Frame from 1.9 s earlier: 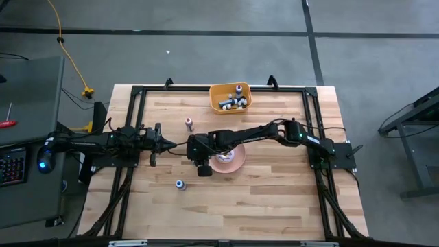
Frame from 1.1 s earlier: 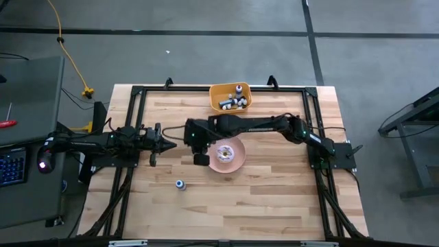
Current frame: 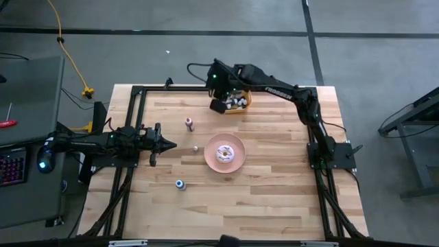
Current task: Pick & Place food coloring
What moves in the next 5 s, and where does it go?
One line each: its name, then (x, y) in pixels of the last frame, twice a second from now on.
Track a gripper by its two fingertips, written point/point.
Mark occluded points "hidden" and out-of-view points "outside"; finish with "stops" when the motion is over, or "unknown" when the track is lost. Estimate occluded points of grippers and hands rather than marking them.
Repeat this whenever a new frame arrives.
right gripper: (215, 94)/(213, 97) (215, 97)/(213, 100) (217, 102)/(215, 105) (218, 102)/(216, 106) (221, 106)/(219, 109) (222, 107)/(219, 110) (222, 105)/(219, 112) (215, 103)/(210, 112) (207, 113)/(204, 124) (205, 123)/(203, 134) (202, 134)/(201, 145)

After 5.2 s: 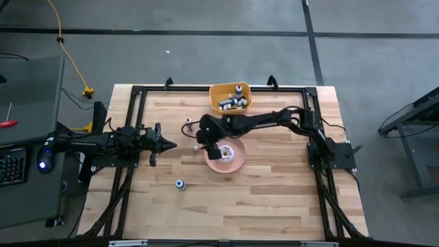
small white-capped food coloring bottle: (195, 149) (195, 149) (195, 149) (195, 149) (195, 149) (195, 149) (195, 149) (195, 148) (190, 141) hidden hidden
right gripper: (201, 138)/(200, 149) (199, 140)/(198, 151) (197, 142)/(196, 152) (196, 142)/(195, 152) (195, 143)/(195, 152) (195, 145)/(194, 152) (195, 146)/(194, 151) (194, 146)/(193, 150) (189, 139)/(189, 143) (179, 126)/(178, 130) (195, 107)/(194, 111)

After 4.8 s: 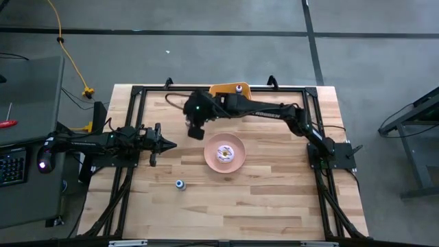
right gripper: (187, 119)/(185, 123) (209, 91)/(206, 94) (224, 86)/(222, 90) (233, 97)/(231, 101) (238, 101)/(236, 104) (236, 104)/(234, 107) (237, 104)/(234, 108) (237, 102)/(233, 109) (234, 100)/(230, 107) (228, 96)/(223, 104) (215, 94)/(211, 104)

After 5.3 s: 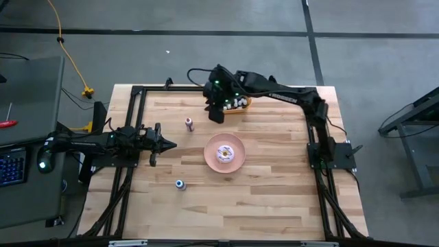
pink food coloring bottle: (189, 124) (189, 124) (189, 124) (189, 124) (189, 124) (189, 124) (189, 124) (189, 123) (189, 123) (189, 123) (183, 113)
right gripper: (208, 98)/(204, 110) (198, 110)/(195, 121) (195, 115)/(191, 125) (193, 117)/(190, 127) (191, 118)/(188, 127) (188, 119)/(185, 128) (188, 119)/(184, 127) (187, 119)/(184, 126) (187, 120)/(185, 126) (187, 120)/(185, 126) (182, 110)/(179, 115)

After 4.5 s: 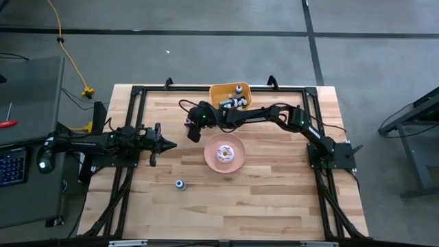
pink food coloring bottle: (189, 123) (183, 113) (181, 101) (184, 92) hidden hidden hidden hidden hidden hidden hidden
right gripper: (187, 120)/(185, 126) (182, 110)/(179, 115) (181, 98)/(178, 103) (189, 85)/(185, 91) (201, 80)/(197, 84) (214, 78)/(210, 82) (222, 82)/(218, 86) (226, 87)/(222, 91) (227, 89)/(223, 93) stops

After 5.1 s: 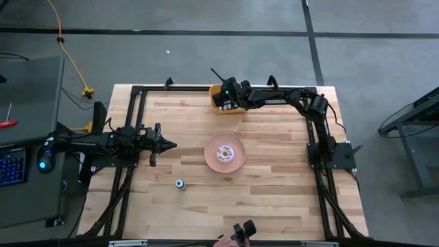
right gripper: (229, 91)/(224, 97) (229, 89)/(222, 97) (222, 88)/(215, 98) (214, 87)/(209, 98) (208, 93)/(204, 106) (206, 127)/(204, 141) (203, 161)/(204, 176) (188, 174)/(191, 188) (181, 179)/(185, 192) (179, 180)/(182, 191) (177, 181)/(179, 190)

